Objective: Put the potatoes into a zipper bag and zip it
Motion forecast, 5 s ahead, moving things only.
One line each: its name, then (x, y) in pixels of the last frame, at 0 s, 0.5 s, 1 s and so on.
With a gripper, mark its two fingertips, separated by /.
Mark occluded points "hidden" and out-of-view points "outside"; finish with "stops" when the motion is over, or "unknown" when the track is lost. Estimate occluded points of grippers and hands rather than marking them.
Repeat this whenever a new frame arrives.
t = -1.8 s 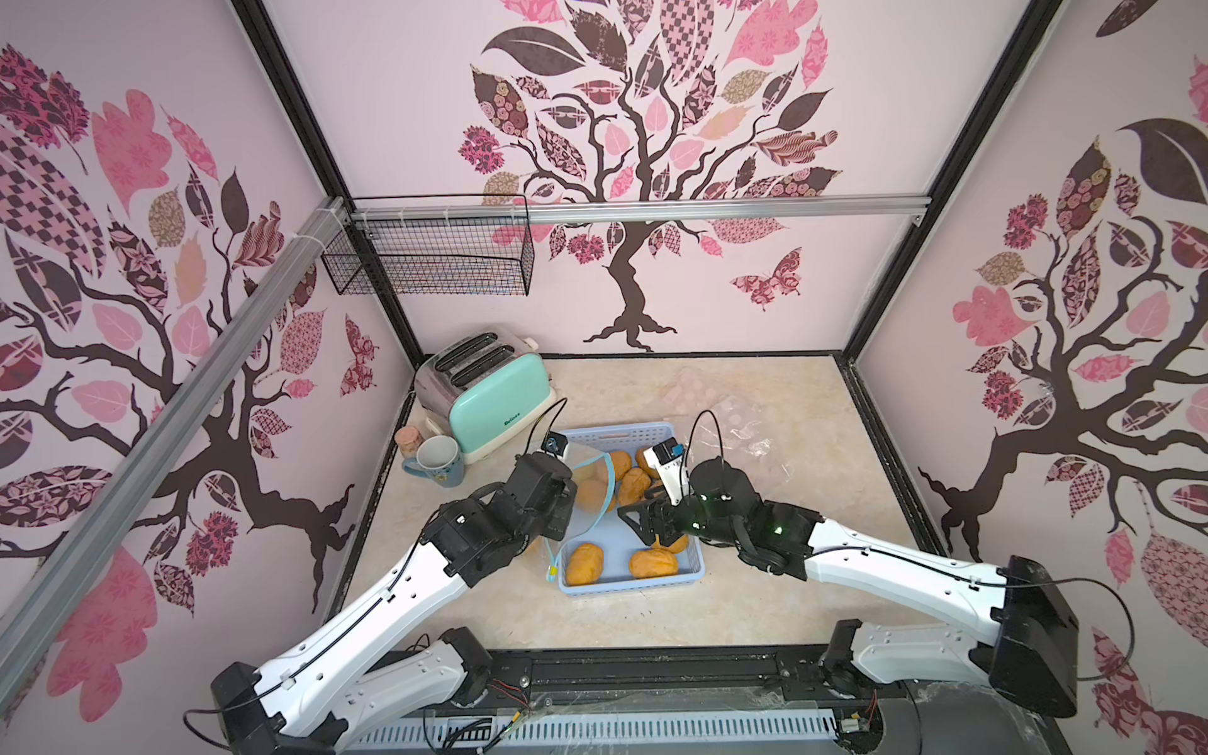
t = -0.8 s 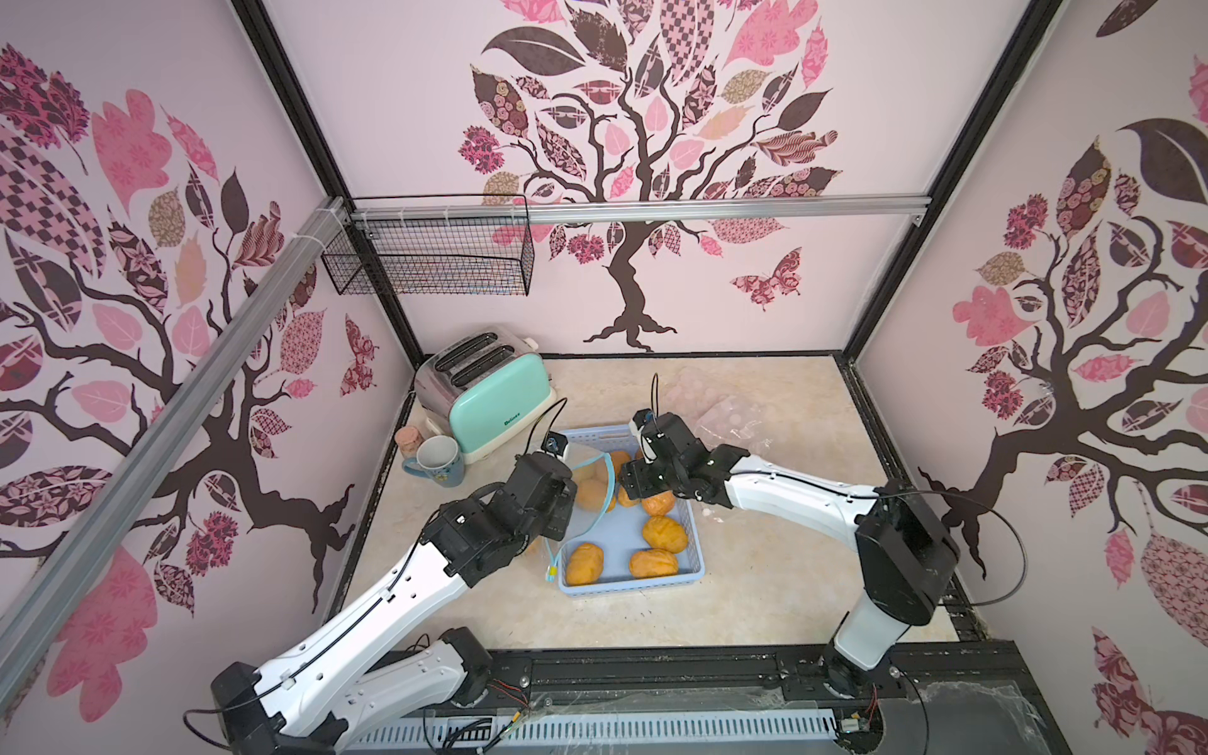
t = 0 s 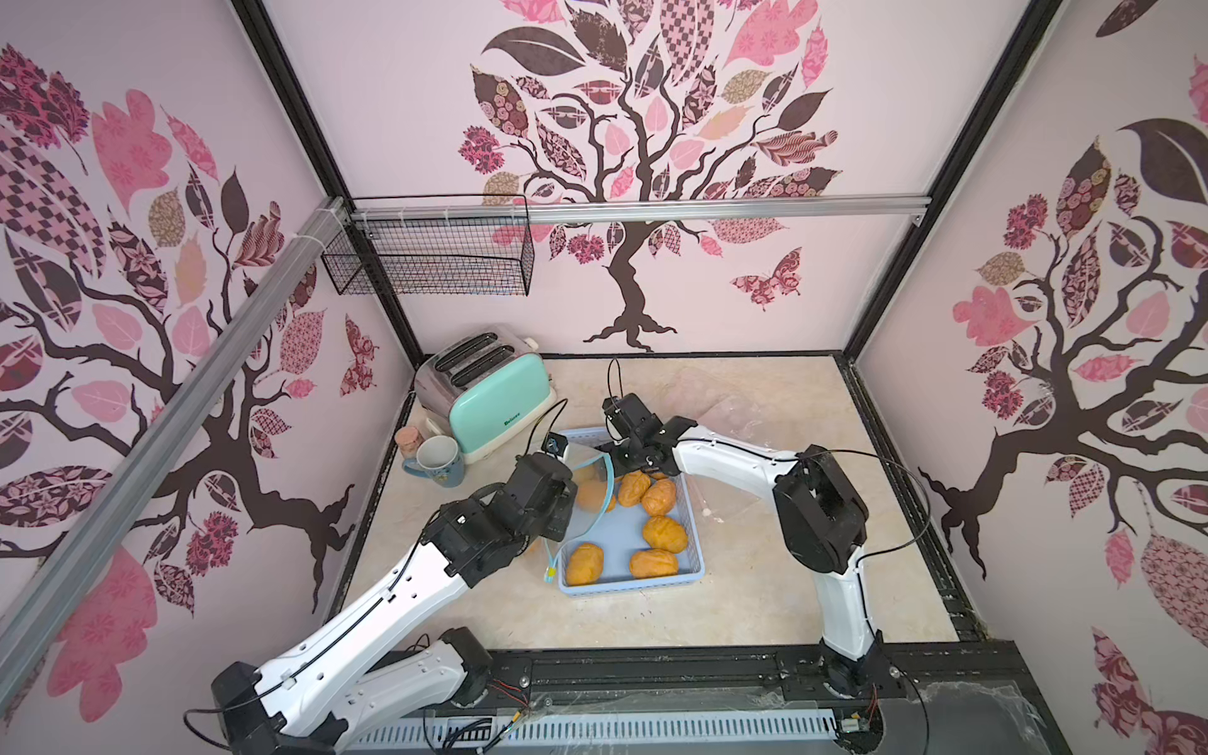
orange-brown potato: (619, 466) hidden hidden hidden (642, 470) (634, 489) (607, 497) (585, 490) hidden hidden hidden
robot's left gripper: (554, 493)/(555, 493) (554, 493)/(555, 494) (554, 493)/(555, 494) (554, 493)/(555, 494) (554, 493)/(555, 494) (551, 492)/(552, 492) (550, 491)/(551, 491) (551, 491)/(551, 491) (551, 490)/(552, 491) (547, 491)/(548, 491) (541, 438)/(542, 438)
robot's right gripper: (594, 462)/(625, 450) (592, 466)/(623, 453) (593, 466)/(621, 454) (596, 469)/(623, 458) (623, 477)/(648, 465) (637, 498)/(651, 479) (596, 504)/(610, 484) (568, 484)/(590, 473) (572, 491)/(599, 472) (603, 500)/(625, 471) (676, 485)/(700, 440)

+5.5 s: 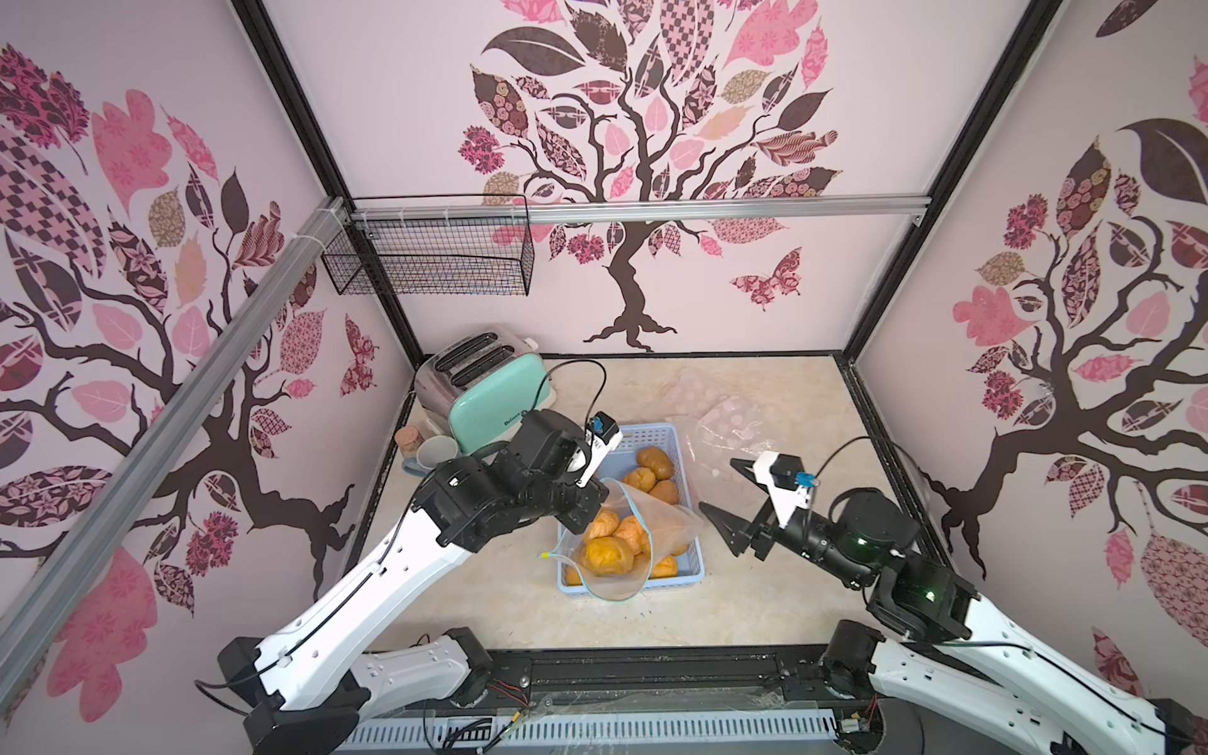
robot's left gripper: (601, 488)/(601, 488) (602, 510)/(602, 510) (600, 514)/(600, 514) (561, 491)/(586, 513) (521, 514)/(553, 549) (535, 506)/(560, 536) (551, 530)/(559, 542) (556, 531)/(567, 548) (556, 533)/(559, 538) (556, 535)/(557, 536) (555, 525)/(556, 526)
robot's right gripper: (701, 505)/(730, 463) (673, 565)/(680, 510) (649, 554)/(648, 530) (681, 510)/(681, 510) (693, 500)/(693, 500) (696, 515)/(696, 515) (701, 508)/(701, 508) (704, 501)/(704, 501) (706, 498)/(706, 498) (704, 501)/(708, 494) (717, 529)/(727, 469)

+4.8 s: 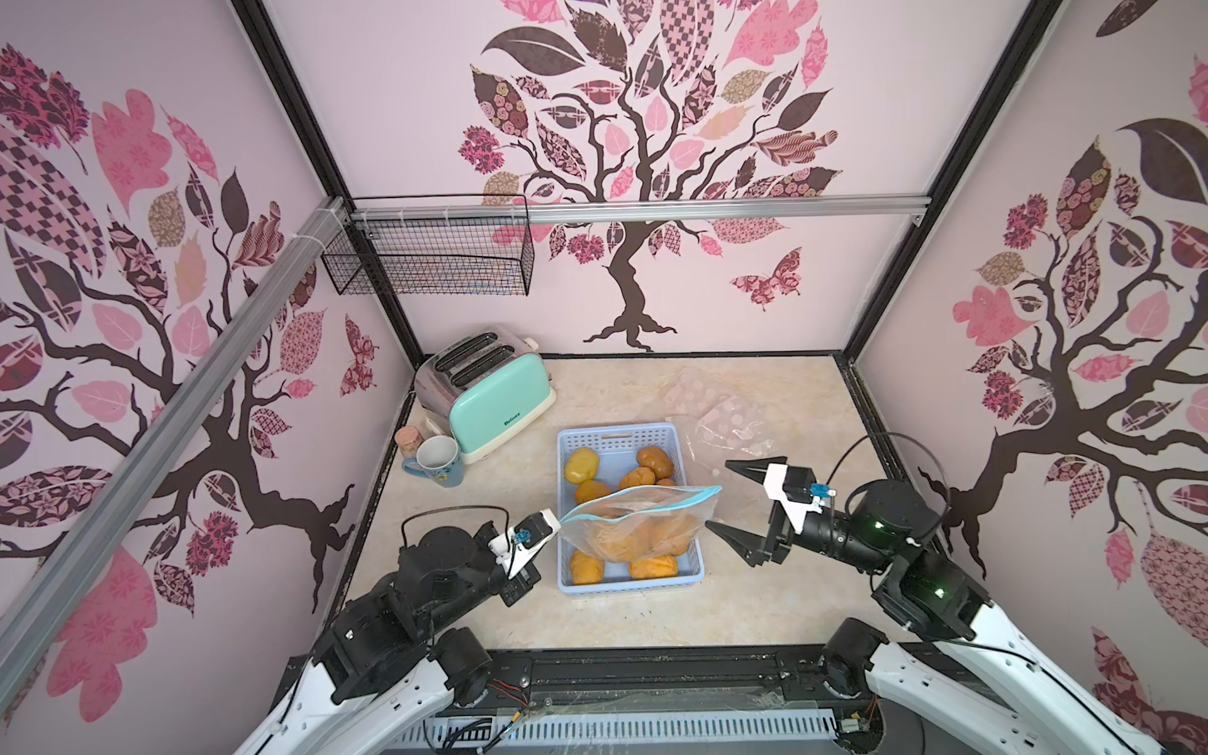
clear bag with blue zipper: (636, 525) (636, 528) (635, 535) (634, 538) (635, 541) (638, 553) stops
orange-brown potato: (621, 536) (619, 540) (619, 545) (620, 546) (621, 547) (623, 561) stops
robot's left gripper: (555, 532)/(555, 533) (560, 530)/(561, 531) (567, 529)/(567, 530) (570, 528)/(570, 529) (561, 515)/(573, 539) (572, 541)/(581, 567) (582, 552)/(583, 555) stops
robot's right gripper: (707, 523)/(726, 465) (655, 537)/(653, 479) (605, 540)/(599, 493) (591, 528)/(589, 512) (594, 516)/(594, 516) (607, 540)/(607, 540) (607, 544)/(607, 543) (607, 544)/(607, 543) (609, 561)/(603, 525) (589, 557)/(584, 525) (595, 557)/(592, 538)

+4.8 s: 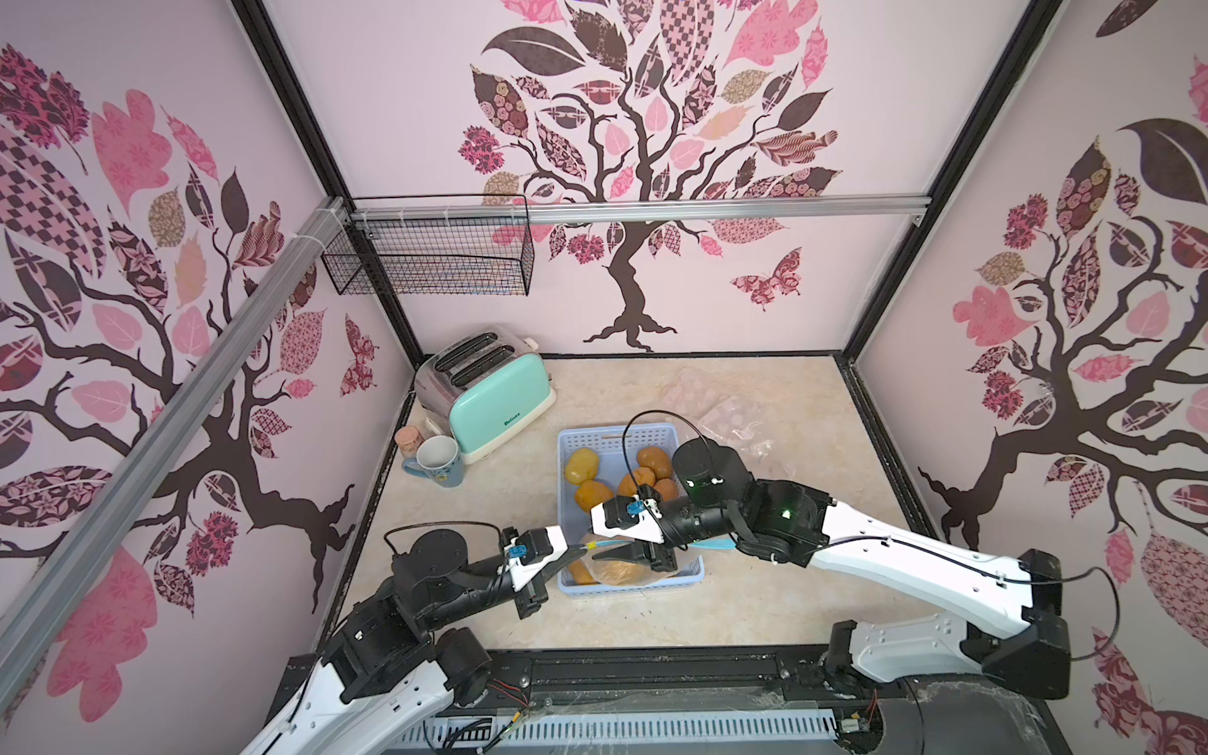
robot's left gripper: (586, 550)/(587, 551) (588, 550)/(588, 551) (588, 552)/(588, 553) (588, 552)/(589, 553) (577, 547)/(578, 548) (548, 527)/(549, 528) (562, 529)/(573, 556) (602, 541)/(611, 569) (621, 546)/(625, 562) (622, 550)/(623, 551) (593, 500)/(593, 501)
robot's right gripper: (593, 559)/(589, 534) (589, 558)/(587, 543) (590, 556)/(588, 547) (590, 554)/(590, 549) (593, 547)/(592, 542) (623, 547)/(622, 542) (640, 555)/(640, 550) (638, 556)/(638, 551) (636, 556)/(635, 551) (635, 554)/(635, 549) (615, 507)/(615, 502)

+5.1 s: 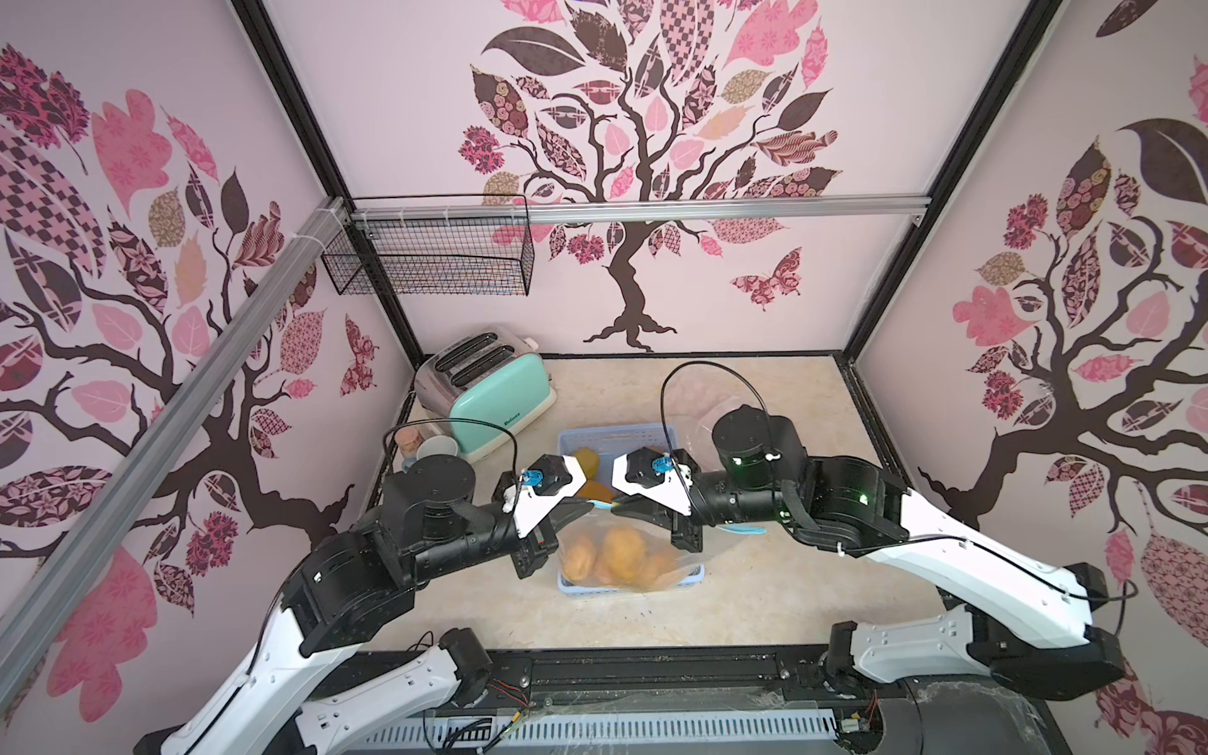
clear bag with blue zipper: (636, 547) (611, 562) (603, 564) (589, 562) (566, 553) (527, 527) (426, 493) (438, 483) (437, 495) (452, 504) (475, 506)
orange-brown potato: (623, 551) (597, 566) (585, 567) (570, 567) (549, 563) (518, 543) (420, 515) (446, 510) hidden hidden hidden
robot's left gripper: (589, 501)/(590, 502) (556, 509)/(557, 510) (538, 515)/(538, 516) (533, 516)/(534, 517) (521, 514)/(522, 515) (471, 481)/(472, 482) (378, 486)/(380, 486) (387, 479)/(388, 479) (376, 469)/(377, 469) (432, 462)/(433, 462) (527, 503)/(528, 504)
robot's right gripper: (614, 507)/(615, 502) (632, 524)/(633, 519) (659, 539)/(660, 534) (679, 547)/(679, 542) (694, 566)/(695, 541) (688, 581)/(692, 523) (670, 586)/(677, 531) (669, 592)/(676, 538) (681, 598)/(686, 542) (681, 609)/(682, 554) (676, 612)/(676, 556)

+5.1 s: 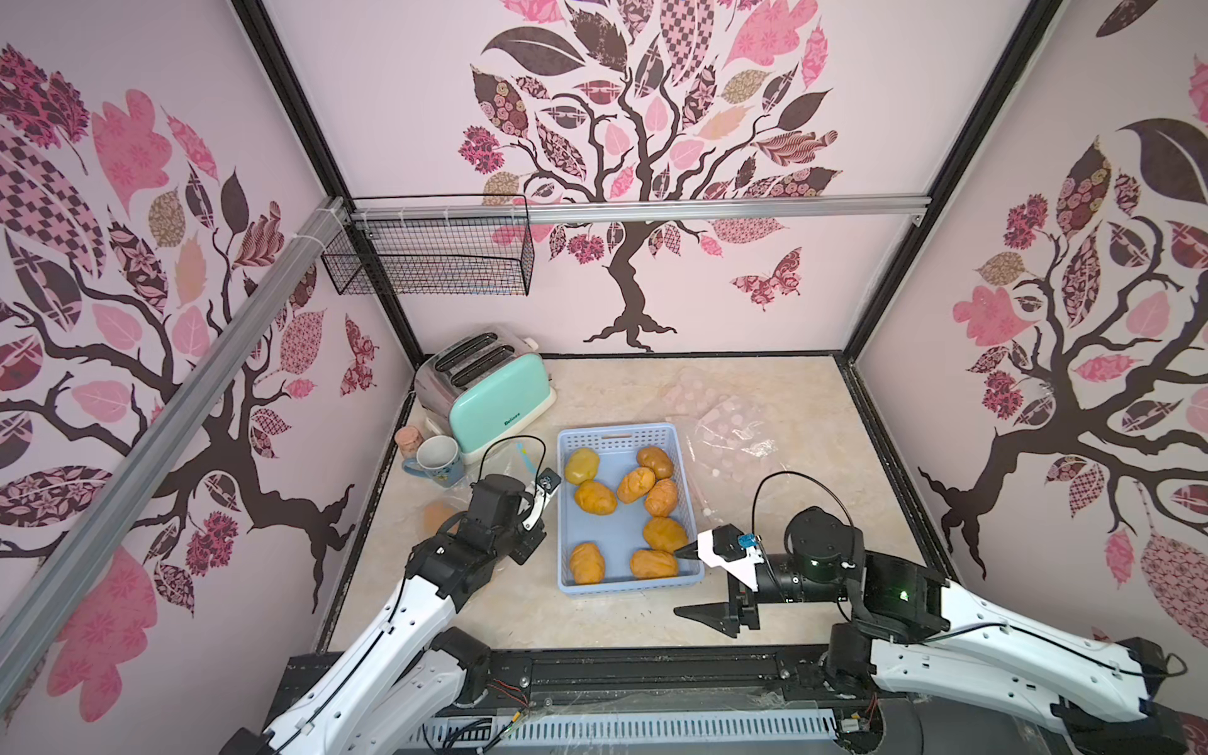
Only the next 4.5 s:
robot's left gripper: (529, 508)/(536, 515) (478, 470)/(533, 477) (488, 494)/(536, 500) (497, 499)/(543, 505) (501, 500)/(546, 507) (502, 500)/(547, 507) (503, 501)/(547, 507) (500, 501)/(545, 506) (556, 494)/(589, 502) (644, 477)/(680, 485)
robot's right gripper: (675, 612)/(674, 557) (665, 567)/(685, 521) (699, 476)/(736, 459) (700, 493)/(728, 484) (690, 487)/(710, 480) (686, 472)/(699, 468) (693, 469)/(697, 468) (717, 457)/(717, 457) (717, 456)/(717, 456) (698, 483)/(698, 483)

